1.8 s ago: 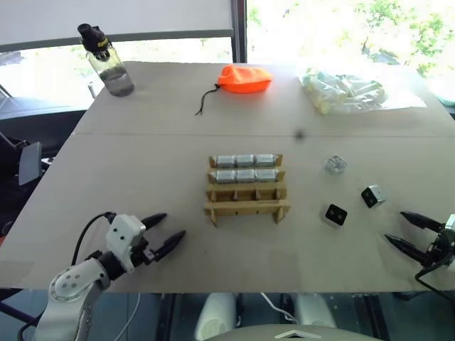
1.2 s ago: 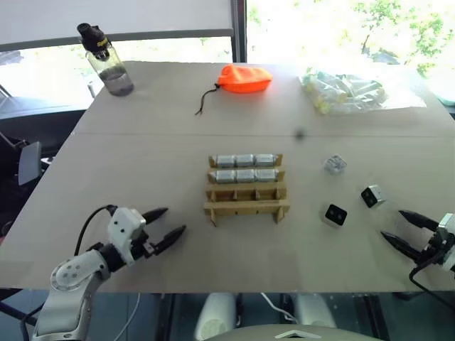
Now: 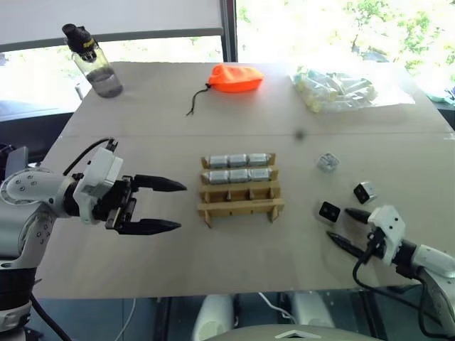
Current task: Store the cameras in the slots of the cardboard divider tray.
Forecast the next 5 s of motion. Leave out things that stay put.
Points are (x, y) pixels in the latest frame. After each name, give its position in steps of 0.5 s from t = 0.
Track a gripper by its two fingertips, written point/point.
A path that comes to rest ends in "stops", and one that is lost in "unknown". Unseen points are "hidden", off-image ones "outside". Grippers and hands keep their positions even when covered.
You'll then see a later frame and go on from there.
small silver and black camera: (328, 212) (327, 212) (323, 206) (284, 182) (252, 170) (240, 171) (227, 173) (228, 173) (224, 178) (217, 186) (216, 189)
left gripper: (187, 188)/(181, 225) (180, 192)/(173, 229) (182, 182)/(178, 219) (200, 161)/(204, 190) (214, 153)/(221, 175) (219, 156)/(226, 174) (225, 158)/(230, 173) (227, 163)/(227, 173) (222, 168)/(223, 180) (214, 176)/(216, 189) (214, 180)/(215, 193)
right gripper: (345, 210)/(326, 232) (335, 203)/(319, 227) (324, 197)/(314, 218) (281, 169)/(280, 191) (247, 154)/(250, 178) (234, 156)/(238, 178) (220, 158)/(225, 178) (225, 154)/(233, 180) (252, 169)/(257, 204) (303, 204)/(297, 242) (335, 221)/(325, 256)

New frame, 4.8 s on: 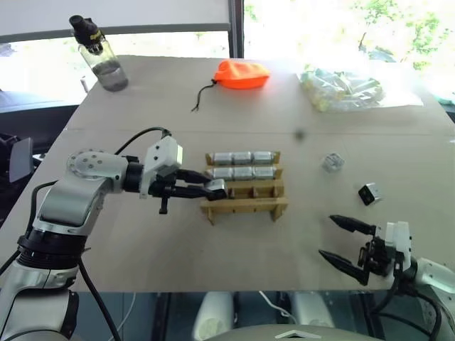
small silver and black camera: (370, 194) (369, 193) (369, 193) (370, 194) (370, 194) (369, 193) (369, 193) (365, 188) (324, 176) (261, 175) (241, 188)
left gripper: (213, 180)/(215, 193) (214, 178)/(215, 193) (217, 180)/(218, 198) (220, 178)/(219, 202) (223, 171)/(222, 204) (223, 162)/(225, 199) (214, 164)/(217, 204) (210, 164)/(214, 204) (200, 171)/(205, 212) (180, 186)/(191, 226) (165, 193)/(181, 230)
right gripper: (328, 217)/(318, 250) (346, 228)/(337, 265) (348, 226)/(340, 264) (349, 226)/(340, 263) (361, 219)/(346, 248) (392, 194)/(361, 201) (389, 194)/(361, 197) (377, 187)/(357, 191) (333, 173)/(322, 181) (266, 167)/(262, 183) (247, 178)/(246, 196)

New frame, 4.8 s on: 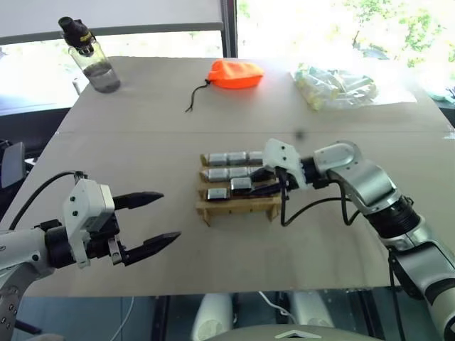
small plastic-wrapped silver camera: hidden hidden hidden (326, 161) (327, 161) (326, 162) (267, 154) (255, 169) (252, 170) (249, 172) (250, 175)
left gripper: (164, 195)/(181, 232) (165, 188)/(181, 226) (171, 181)/(186, 219) (185, 172)/(195, 211) (191, 170)/(198, 210) (190, 165)/(197, 205) (220, 134)/(231, 167) (242, 145)/(247, 173) (244, 152)/(249, 174) (245, 159)/(250, 175) (248, 166)/(255, 178)
right gripper: (247, 178)/(246, 193) (246, 178)/(246, 200) (259, 166)/(255, 193) (308, 152)/(296, 173) (334, 154)/(316, 166) (334, 156)/(315, 167) (262, 140)/(262, 166) (245, 154)/(250, 175) (242, 149)/(252, 175) (239, 144)/(253, 174) (273, 143)/(272, 183)

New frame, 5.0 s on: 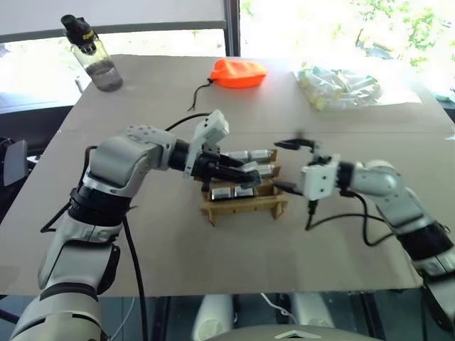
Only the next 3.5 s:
small plastic-wrapped silver camera: (250, 175) (262, 184) (270, 183) (275, 181) (269, 188) stops
left gripper: (248, 166)/(255, 178) (259, 172)/(266, 188) (269, 172)/(275, 188) (274, 171)/(280, 186) (269, 179)/(274, 194) (247, 176)/(256, 193) (213, 168)/(228, 189) (180, 161)/(200, 185)
right gripper: (273, 143)/(272, 183) (349, 196)/(342, 229) (354, 201)/(347, 233) (353, 201)/(345, 233) (353, 200)/(344, 231) (353, 199)/(345, 230) stops

